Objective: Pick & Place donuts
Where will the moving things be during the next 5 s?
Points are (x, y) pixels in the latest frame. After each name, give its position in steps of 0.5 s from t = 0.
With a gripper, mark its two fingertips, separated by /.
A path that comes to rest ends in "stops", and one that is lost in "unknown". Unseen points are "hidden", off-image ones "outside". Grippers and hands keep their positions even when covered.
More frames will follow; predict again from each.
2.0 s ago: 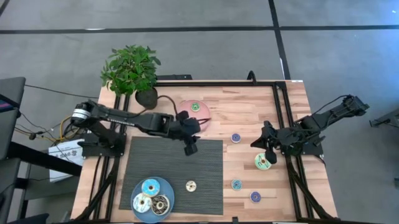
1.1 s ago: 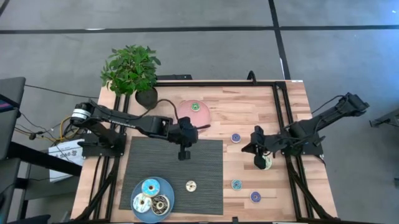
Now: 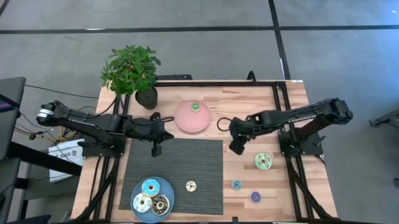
robot's right gripper: (234, 138)/(236, 136) (234, 140)/(242, 132) (231, 144)/(241, 135) (232, 141)/(240, 135) (232, 142)/(238, 137) (232, 141)/(237, 137) (211, 119)/(216, 115) (197, 118)/(201, 113) (199, 117)/(204, 113) (198, 117)/(204, 112) (202, 113)/(208, 107)

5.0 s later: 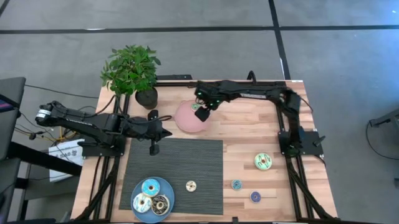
robot's left gripper: (172, 134)/(172, 134) (173, 132)/(173, 132) (176, 121)/(178, 127) (183, 132)/(183, 141) (194, 154)/(194, 163) (191, 168)/(195, 175) (191, 165)/(199, 175) (190, 166)/(200, 174) (189, 178)/(199, 185) (185, 183)/(196, 189) (185, 183)/(195, 189)
robot's right gripper: (202, 113)/(208, 107) (229, 124)/(231, 119) (246, 140)/(246, 139) (246, 138)/(246, 138) (250, 144)/(250, 144) (255, 151)/(255, 151) stops

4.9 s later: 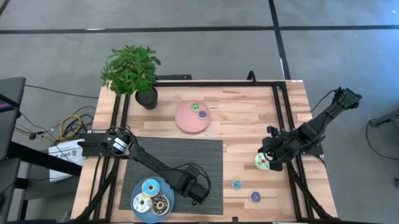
robot's left gripper: (185, 183)/(195, 189) (186, 184)/(194, 189) (186, 184)/(194, 188) (190, 183)/(198, 189) (208, 153)/(214, 160) (197, 110)/(201, 117) (186, 108)/(190, 114) (184, 106)/(188, 112) (185, 106)/(190, 113) (184, 105)/(190, 113) (201, 100)/(207, 107)
robot's right gripper: (258, 151)/(258, 151) (258, 151)/(258, 151) (258, 151)/(258, 151) (257, 153)/(257, 153) (254, 153)/(254, 153) (253, 147)/(253, 147) (252, 137)/(252, 137) (251, 133)/(251, 133) stops

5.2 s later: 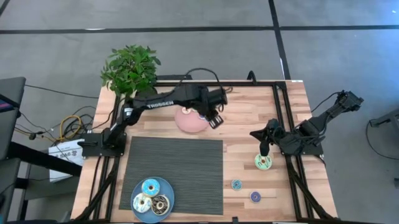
robot's left gripper: (210, 109)/(212, 113) (228, 145)/(228, 145) (223, 152)/(223, 152) (206, 151)/(206, 151) (190, 148)/(190, 148) (194, 149)/(194, 149) stops
robot's right gripper: (250, 133)/(250, 133) (249, 134)/(249, 134) (249, 133)/(249, 133) (249, 133)/(249, 133) (249, 133)/(249, 133) (249, 135)/(249, 135) (255, 144)/(255, 144) (261, 148)/(263, 145) (263, 156)/(265, 146) stops

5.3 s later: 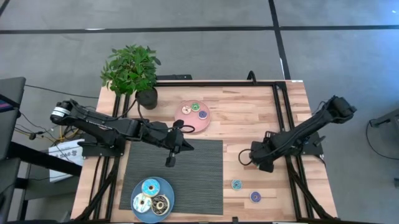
large light green donut: hidden hidden hidden hidden (234, 165) (188, 177) (165, 191) (161, 193) (162, 189) (164, 186) (163, 185)
robot's left gripper: (194, 149)/(194, 149) (194, 149)/(194, 149) (194, 149)/(194, 149) (192, 149)/(192, 149) (186, 157)/(186, 157) (174, 156)/(174, 156) (165, 152)/(165, 152) stops
robot's right gripper: (264, 159)/(266, 148) (262, 160)/(264, 149) (262, 159)/(263, 152) (258, 158)/(260, 153) (238, 163)/(240, 158) (189, 174)/(191, 168) (164, 191)/(165, 185) (162, 192)/(163, 184) (164, 192)/(165, 182) (163, 200)/(163, 190) (164, 194)/(164, 186)

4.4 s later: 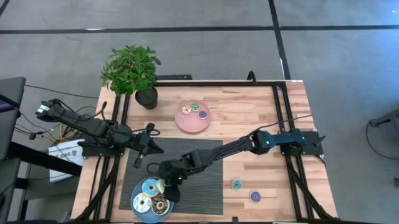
robot's left gripper: (164, 152)/(164, 152) (164, 152)/(164, 152) (164, 152)/(164, 152) (164, 152)/(164, 152) (164, 152)/(164, 152) (164, 152)/(164, 152) (165, 151)/(165, 151) (165, 151)/(165, 151) (166, 148)/(166, 148) (181, 151)/(181, 151) (216, 163)/(216, 163)
robot's right gripper: (164, 195)/(165, 185) (164, 195)/(164, 186) (164, 194)/(164, 193) (160, 197)/(160, 197) (161, 192)/(161, 192) (158, 198)/(158, 198) (162, 191)/(162, 191) (162, 194)/(162, 194) (190, 174)/(190, 174) (223, 169)/(223, 169) (255, 159)/(255, 159)

